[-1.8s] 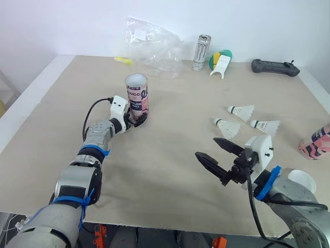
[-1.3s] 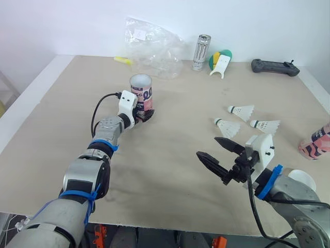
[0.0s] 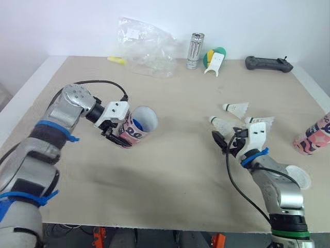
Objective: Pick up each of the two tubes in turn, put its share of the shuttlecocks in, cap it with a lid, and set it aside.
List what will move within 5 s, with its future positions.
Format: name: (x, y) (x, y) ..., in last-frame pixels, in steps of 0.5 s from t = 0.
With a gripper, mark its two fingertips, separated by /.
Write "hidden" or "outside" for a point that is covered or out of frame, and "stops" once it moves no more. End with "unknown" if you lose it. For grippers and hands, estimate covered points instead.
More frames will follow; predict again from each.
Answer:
pink shuttlecock tube: (137, 127) (136, 137) (136, 143) (138, 142) (141, 141) (140, 142) (141, 143) (140, 144) stops
white shuttlecock: (227, 127) (223, 124) (218, 120) (186, 126) (155, 133) hidden hidden hidden hidden hidden hidden
white shuttlecock: (265, 126) (265, 126) (265, 126) hidden hidden (265, 126) (265, 126) (268, 126) (273, 125) (261, 124) (183, 124)
left gripper: (131, 146)/(135, 129) (129, 155)/(134, 138) (127, 162)/(133, 145) (129, 161)/(135, 144) (132, 161)/(137, 144) (132, 161)/(137, 144) (132, 162)/(137, 145) (132, 163)/(137, 146) (131, 164)/(136, 147) stops
right gripper: (212, 132)/(233, 128) (211, 129)/(226, 126) (213, 125)/(221, 125) (192, 137)/(195, 126) (170, 149)/(169, 128) (228, 132)/(239, 118) (263, 134)/(278, 129) (268, 134)/(280, 131) (271, 132)/(279, 130) (259, 131)/(264, 129) (189, 134)/(194, 130)

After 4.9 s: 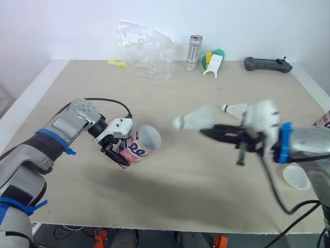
white shuttlecock: (195, 120) (154, 136) (147, 141) (145, 142) (144, 142) (143, 143) (143, 143) hidden (144, 142) hidden hidden
white shuttlecock: (239, 111) (239, 111) (239, 111) (238, 110) (236, 110) (235, 110) (225, 113) (167, 129) (167, 128) (165, 130) (152, 137)
right gripper: (200, 131)/(205, 127) (168, 145)/(170, 135) (198, 138)/(202, 124) (238, 119)/(249, 112) (235, 119)/(245, 112) (233, 117)/(242, 113) (224, 119)/(228, 117) (174, 138)/(178, 133) (175, 137)/(179, 132) (177, 137)/(179, 129) (169, 139)/(170, 129)

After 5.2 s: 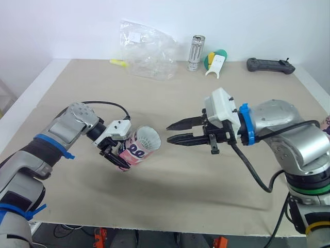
pink shuttlecock tube: (139, 148) (144, 149) (149, 150) (150, 150) (149, 150) (147, 150) (156, 143) (184, 142) (194, 153) (191, 154) (189, 153)
white shuttlecock: (146, 139) (153, 141) (160, 142) (159, 144) (156, 144) (155, 143) (162, 136) (187, 134) (197, 146) (194, 147) (191, 146)
round white plastic lid: hidden hidden hidden hidden hidden hidden hidden (299, 179) (297, 176) (294, 173) (290, 171)
left gripper: (130, 168)/(135, 151) (135, 169)/(140, 151) (140, 170)/(145, 152) (140, 171)/(146, 152) (140, 171)/(145, 152) (138, 171)/(144, 152) (151, 166)/(155, 148) (183, 167)/(186, 148) (195, 174)/(197, 155) (192, 175)/(195, 156) (190, 174)/(192, 156)
right gripper: (167, 140)/(166, 129) (161, 142)/(160, 121) (162, 136)/(162, 124) (161, 141)/(161, 137) (162, 145)/(162, 141) (169, 139)/(168, 136) (196, 144)/(195, 134) (254, 158)/(253, 139) (287, 170)/(286, 151) (291, 171)/(290, 153) (283, 166)/(282, 150)

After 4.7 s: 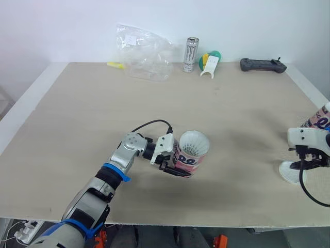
pink shuttlecock tube: (190, 153) (188, 153) (187, 152) (186, 152) (185, 152) stops
round white plastic lid: (293, 173) (289, 170) (271, 161) (246, 150) (200, 138) (194, 138) (194, 140) (194, 141) (192, 141) (190, 142) (188, 142)
left gripper: (191, 175)/(194, 156) (189, 174)/(191, 156) (188, 174)/(191, 155) (187, 173)/(190, 155) (186, 174)/(189, 155) (185, 174)/(188, 156) stops
right gripper: (289, 166)/(288, 150) (279, 166)/(278, 150) (266, 153)/(267, 144) (244, 138)/(245, 135) (195, 124)/(194, 120) (189, 125)/(188, 122) (188, 127)/(187, 124) (187, 130)/(186, 126) (184, 135)/(182, 132) (180, 141)/(179, 138) (176, 146)/(175, 143)

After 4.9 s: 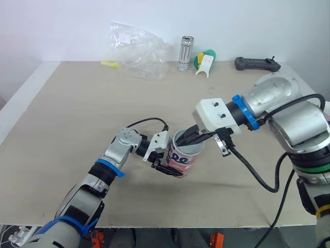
pink shuttlecock tube: (184, 154) (181, 154) (183, 155) (186, 154) (187, 154) (186, 153) (187, 152) (200, 147) (257, 133) (290, 124) (286, 124)
round white plastic lid: (189, 142) (184, 143) (186, 144) (190, 143) (190, 142) (189, 142) (190, 141) (206, 134) (272, 119) (308, 110) (303, 109)
left gripper: (183, 175)/(186, 156) (180, 175)/(184, 156) (181, 176)/(184, 157) (177, 173)/(181, 150) (145, 168)/(151, 144) (139, 160)/(144, 134) (142, 161)/(147, 134) (156, 155)/(159, 129) (186, 137)/(184, 114) (201, 127)/(196, 105) (191, 135)/(186, 113)
right gripper: (177, 146)/(176, 143) (172, 146)/(171, 143) (204, 152)/(196, 118) (201, 166)/(205, 136) (196, 172)/(204, 144) (181, 174)/(192, 151) (176, 170)/(190, 150) (187, 160)/(203, 147) (240, 141)/(257, 133) (265, 133)/(286, 129) (260, 148)/(283, 146)

